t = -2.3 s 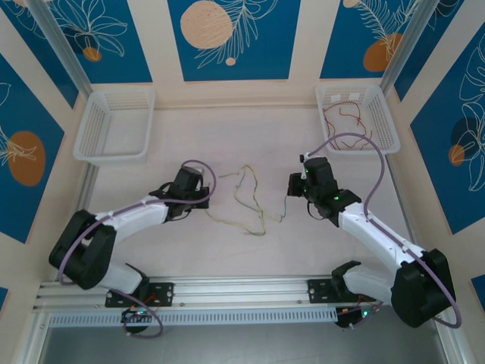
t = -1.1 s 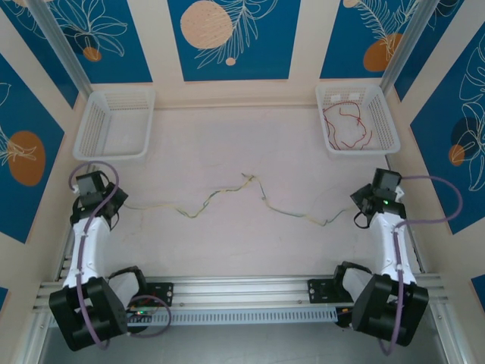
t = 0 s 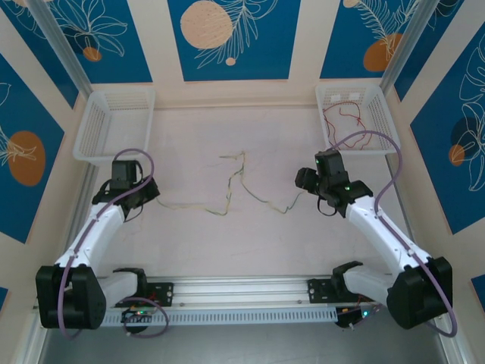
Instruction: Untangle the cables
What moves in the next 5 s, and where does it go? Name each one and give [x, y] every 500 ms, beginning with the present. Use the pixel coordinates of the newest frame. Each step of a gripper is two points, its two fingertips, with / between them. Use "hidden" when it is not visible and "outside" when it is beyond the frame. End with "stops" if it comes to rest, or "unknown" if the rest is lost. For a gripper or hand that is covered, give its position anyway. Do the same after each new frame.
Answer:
tangled yellow and green cables: [233, 190] [233, 190] [233, 190] [234, 190] [233, 192] [228, 198] [228, 198] [227, 198] [226, 196] [226, 195] [239, 211]
robot's left gripper: [154, 189]/[154, 189] [158, 191]/[158, 191] [160, 192]/[160, 192] [160, 193]/[160, 193] [162, 194]/[163, 194] [156, 198]/[168, 193] [145, 191]/[162, 185] [190, 170]/[210, 175] [230, 188]/[235, 191] [223, 180]/[223, 180] [236, 191]/[236, 191]
robot's right gripper: [302, 177]/[316, 181] [301, 170]/[318, 170] [257, 181]/[274, 177] [243, 182]/[259, 178] [249, 180]/[251, 180] [262, 181]/[262, 181] [261, 183]/[263, 183] [263, 186]/[275, 182] [263, 187]/[275, 184] [257, 182]/[269, 178] [249, 181]/[266, 167]

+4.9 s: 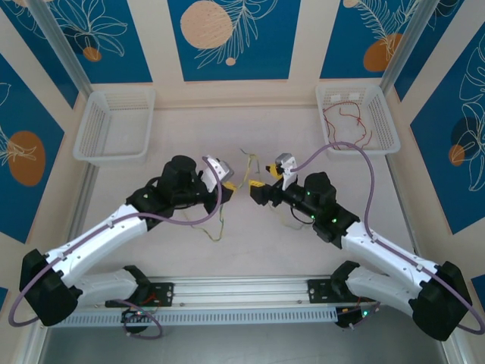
tangled yellow and green cables: [239, 202] [241, 243] [242, 249] [242, 249] [244, 244] [244, 230] [239, 218] [241, 211] [248, 203] [255, 191] [261, 182]
robot's left gripper: [234, 189]/[234, 189] [236, 192]/[236, 192] [233, 198]/[244, 213] [230, 220]/[242, 244] [241, 231]/[249, 244] [244, 220]/[244, 221] [245, 224]/[245, 225] [221, 202]/[223, 205] [220, 199]/[223, 202] [220, 202]/[220, 202] [214, 197]/[224, 208]
robot's right gripper: [250, 181]/[267, 168] [260, 182]/[278, 169] [264, 183]/[283, 174] [268, 200]/[286, 192] [271, 203]/[289, 196] [263, 206]/[280, 197] [257, 193]/[264, 187] [275, 178]/[275, 178] [287, 177]/[287, 177] [291, 172]/[291, 172] [297, 167]/[297, 167]

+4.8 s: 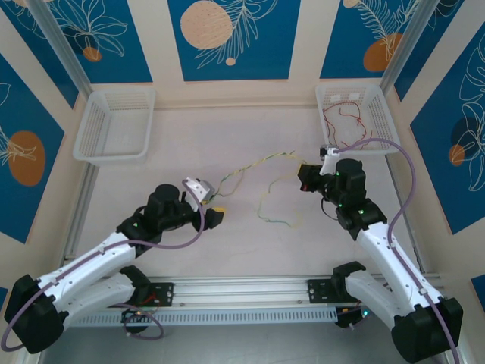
tangled yellow and green cables: [259, 184] [265, 180] [271, 176] [277, 180] [282, 181] [269, 194] [251, 209] [233, 225] [228, 229] [227, 228] [229, 224]
robot's left gripper: [213, 196]/[224, 209] [219, 200]/[220, 201] [216, 200]/[217, 200] [206, 193]/[219, 204] [219, 186]/[232, 203] [217, 184]/[230, 201] [205, 171]/[223, 188] [224, 156]/[238, 171] [228, 170]/[241, 179] [236, 179]/[242, 183] [236, 183]/[236, 183]
robot's right gripper: [300, 166]/[300, 166] [300, 165]/[300, 165] [313, 160]/[313, 160] [309, 161]/[309, 161] [305, 156]/[305, 156] [278, 166]/[278, 166] [260, 179]/[260, 179] [252, 183]/[252, 183] [247, 180]/[247, 180] [247, 180]/[247, 180] [252, 174]/[252, 174]

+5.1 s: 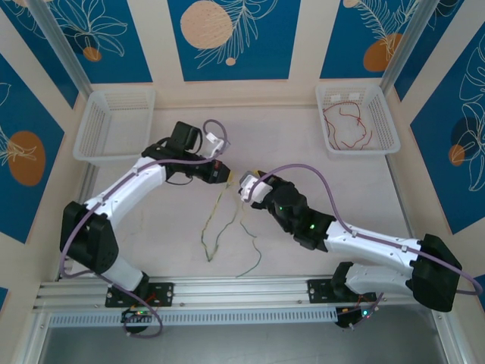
tangled yellow and green cables: [229, 224] [228, 218] [225, 210] [235, 192] [235, 192] [233, 191] [231, 190] [228, 182] [230, 170] [247, 156] [292, 142]
robot's left gripper: [231, 177]/[232, 177] [208, 152]/[218, 155] [221, 163]/[233, 167] [209, 156]/[223, 161] [220, 158]/[230, 161] [230, 162]/[233, 162] [216, 151]/[216, 151] [189, 143]/[189, 143] [182, 143]/[182, 143] [177, 149]/[178, 149] [143, 149]/[143, 149]
robot's right gripper: [254, 172]/[254, 172] [255, 173]/[255, 173] [240, 165]/[240, 165] [243, 148]/[243, 148] [241, 151]/[241, 151] [236, 155]/[236, 155] [242, 155]/[242, 155] [263, 150]/[263, 150] [296, 141]/[296, 141] [313, 143]/[313, 143] [355, 148]/[355, 148]

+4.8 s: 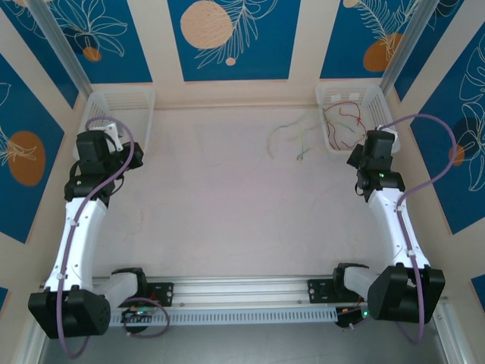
tangled yellow and green cables: [314, 134] [258, 153] [248, 168] [239, 184] [239, 181] [240, 178] [230, 178] [217, 178] [217, 181] [214, 183] [210, 186]
robot's left gripper: [139, 148]/[139, 148] [160, 150]/[170, 149] [199, 159]/[211, 163] [205, 163]/[216, 167] [204, 166]/[216, 172] [207, 165]/[225, 175] [219, 164]/[219, 164] [217, 166]/[217, 166] [206, 174]/[206, 174] [200, 172]/[200, 172] [205, 170]/[205, 170]
robot's right gripper: [368, 152]/[368, 152] [317, 143]/[317, 143] [286, 154]/[286, 154] [288, 150]/[288, 150] [292, 150]/[292, 150] [290, 152]/[290, 152] [289, 155]/[289, 155] [290, 165]/[290, 165] [289, 164]/[289, 164] [284, 165]/[284, 165] [266, 180]/[288, 163]

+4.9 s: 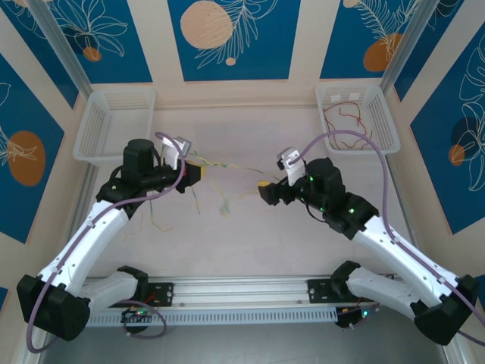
tangled yellow and green cables: [211, 184] [208, 193] [223, 196] [227, 189] [225, 188] [231, 183] [237, 177] [239, 179] [241, 181] [244, 181] [251, 171]
robot's left gripper: [205, 169]/[205, 169] [214, 176]/[214, 176] [219, 177]/[219, 177] [237, 174]/[237, 174] [220, 171]/[220, 171] [218, 173]/[218, 174] [174, 151]/[174, 151] [169, 149]/[173, 150] [182, 157]/[197, 163] [181, 155]/[197, 159] [184, 150]/[197, 156]
robot's right gripper: [261, 182]/[283, 166] [240, 188]/[257, 166] [243, 177]/[243, 177] [236, 175]/[236, 175] [235, 176]/[235, 176] [248, 174]/[248, 174] [260, 183]/[260, 183] [264, 190]/[265, 190] [258, 191]/[259, 191] [266, 189]/[267, 189] [278, 183]/[279, 183]

